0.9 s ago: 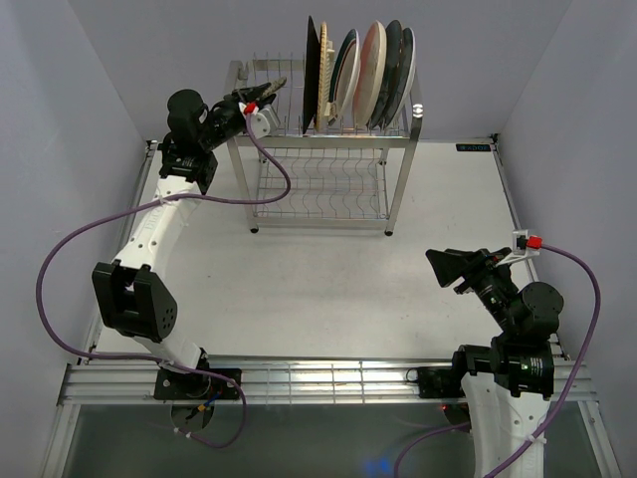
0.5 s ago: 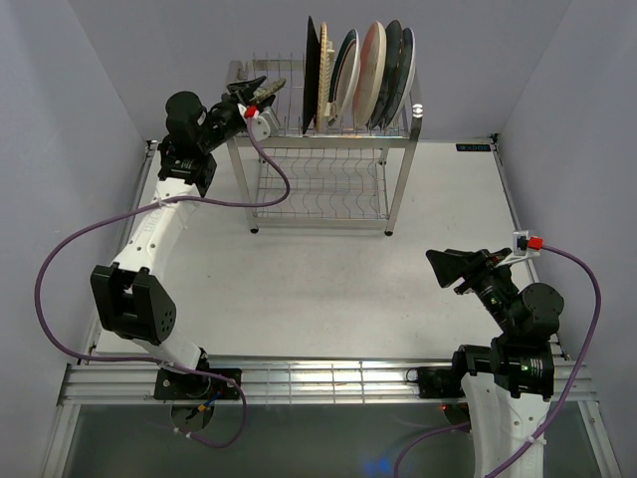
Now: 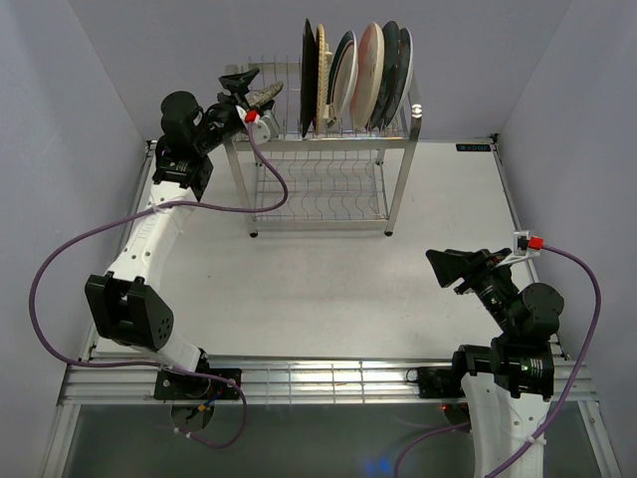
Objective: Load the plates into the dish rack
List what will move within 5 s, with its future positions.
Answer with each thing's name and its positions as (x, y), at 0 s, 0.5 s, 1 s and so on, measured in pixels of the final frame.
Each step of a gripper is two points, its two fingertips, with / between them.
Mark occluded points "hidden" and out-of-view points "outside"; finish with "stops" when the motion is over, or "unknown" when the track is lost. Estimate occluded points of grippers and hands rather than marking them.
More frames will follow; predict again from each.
left gripper: (259, 69)/(275, 102) (264, 80)/(273, 111) (259, 79)/(276, 116) (256, 73)/(274, 116) (251, 66)/(276, 108) (248, 63)/(278, 105) (246, 61)/(277, 103) (247, 57)/(283, 104) (241, 109)/(271, 148) (231, 168)/(259, 198) (216, 224)/(252, 242)

